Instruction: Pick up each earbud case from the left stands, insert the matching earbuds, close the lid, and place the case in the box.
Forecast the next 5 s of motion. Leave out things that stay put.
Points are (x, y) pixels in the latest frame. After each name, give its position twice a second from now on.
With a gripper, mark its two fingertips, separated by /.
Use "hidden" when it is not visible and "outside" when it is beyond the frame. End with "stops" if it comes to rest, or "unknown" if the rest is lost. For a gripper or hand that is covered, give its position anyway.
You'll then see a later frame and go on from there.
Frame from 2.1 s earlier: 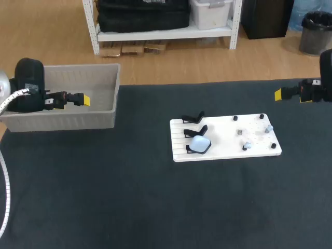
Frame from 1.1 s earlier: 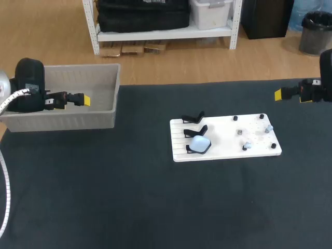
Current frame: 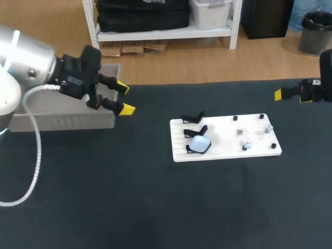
light blue earbud case: (200, 144) (200, 144) (200, 144) (200, 144) (200, 144) (200, 144) (200, 144) (200, 144) (200, 142) (199, 139) (199, 136)
robot's left gripper: (127, 90)/(132, 109) (154, 106)/(154, 127) (170, 118)/(169, 140) (185, 130)/(184, 148) (191, 134)/(190, 147) (195, 138)/(195, 149) (198, 139)/(198, 150) (198, 139)/(199, 150) (199, 140)/(199, 150) (198, 141)/(198, 150) (197, 139)/(197, 144)

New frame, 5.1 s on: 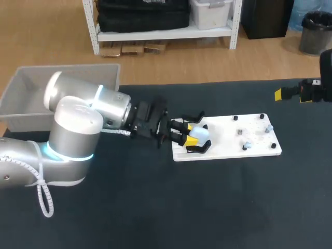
light blue earbud case: (199, 136) (202, 130) (205, 124) (209, 121) (213, 123) (215, 125) (216, 126) (218, 125) stops
robot's left gripper: (197, 135)/(197, 141) (206, 120)/(206, 127) (207, 121)/(206, 127) (210, 123)/(210, 129) (218, 120)/(218, 127) (213, 125)/(214, 131) (215, 126)/(216, 132) (218, 126)/(219, 132) stops
robot's right gripper: (277, 98)/(300, 100) (277, 98)/(300, 100) (277, 98)/(300, 100) (277, 99)/(300, 100) (278, 103)/(301, 104) (266, 116)/(290, 114) (252, 129)/(275, 124) (241, 137)/(265, 132) (228, 137)/(252, 132) (221, 134)/(246, 130) (221, 130)/(246, 127)

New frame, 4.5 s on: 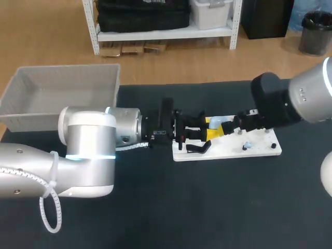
light blue earbud case: (218, 125) (218, 125) (219, 124) (219, 123) (218, 123) (215, 123) (212, 123) stops
robot's left gripper: (218, 126)/(219, 132) (218, 126)/(219, 132) (218, 126)/(219, 131) (218, 126)/(219, 132) (217, 125)/(218, 131) (212, 126)/(212, 133) stops
robot's right gripper: (221, 134)/(246, 130) (221, 130)/(246, 127) (221, 130)/(245, 127) (221, 121)/(245, 119) (237, 105)/(263, 102) (260, 113)/(287, 105) (264, 125)/(287, 115) (266, 130)/(282, 122) (266, 133)/(282, 124) (268, 134)/(280, 128) (269, 132)/(278, 127)

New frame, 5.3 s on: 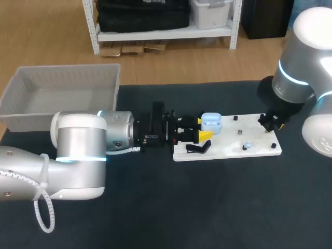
light blue earbud: hidden hidden hidden hidden (255, 117) (244, 116) (229, 118) (227, 115) (217, 116) (215, 116) (214, 117)
robot's right gripper: (270, 132)/(277, 128) (271, 129)/(275, 127) (276, 120)/(281, 118) (262, 118)/(268, 116) (255, 123)/(261, 121) (248, 115)/(255, 115) (229, 123)/(235, 123) (227, 121)/(233, 121) (217, 118)/(223, 120) (215, 117)/(220, 119) (219, 120)/(224, 123)

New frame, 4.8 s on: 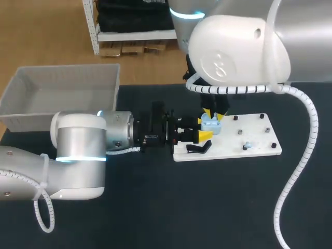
light blue earbud case: (211, 123) (211, 123) (211, 123) (211, 123) (211, 123) (211, 123) (211, 123) (211, 123) (211, 123) (211, 123) (208, 129)
light blue earbud: (215, 117) (213, 116) (212, 119) (212, 121) (212, 123) (213, 123) (213, 123) (214, 124) (214, 124) (214, 124) (211, 130)
robot's right gripper: (216, 119)/(221, 121) (215, 117)/(220, 120) (214, 119)/(218, 121) (214, 121)/(218, 124) (214, 122)/(219, 124) (215, 122)/(219, 124) (215, 123)/(219, 125) (213, 123)/(220, 127) (209, 116)/(220, 120) (239, 116)/(254, 119) (250, 125)/(266, 131)

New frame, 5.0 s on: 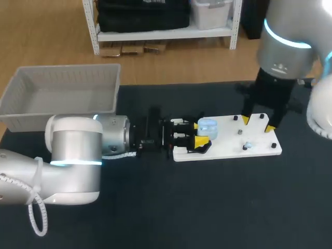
light blue earbud case: (208, 129) (203, 132) (199, 135) stops
light blue earbud: (211, 130) (207, 132) (203, 135) stops
light blue earbud: (248, 145) (248, 145) (248, 145) (248, 145) (248, 145) (248, 145) (248, 145) (248, 145) (248, 145) (249, 145) (253, 140)
robot's left gripper: (207, 131)/(208, 138) (198, 137)/(198, 144) stops
robot's right gripper: (250, 125)/(266, 131) (246, 139)/(263, 145) (247, 143)/(262, 146) (244, 145)/(259, 146) (246, 145)/(259, 147) (244, 145)/(256, 147) (245, 146)/(257, 147) (244, 147)/(254, 147) (245, 147)/(254, 147) (247, 147)/(253, 147) (249, 145)/(254, 145)

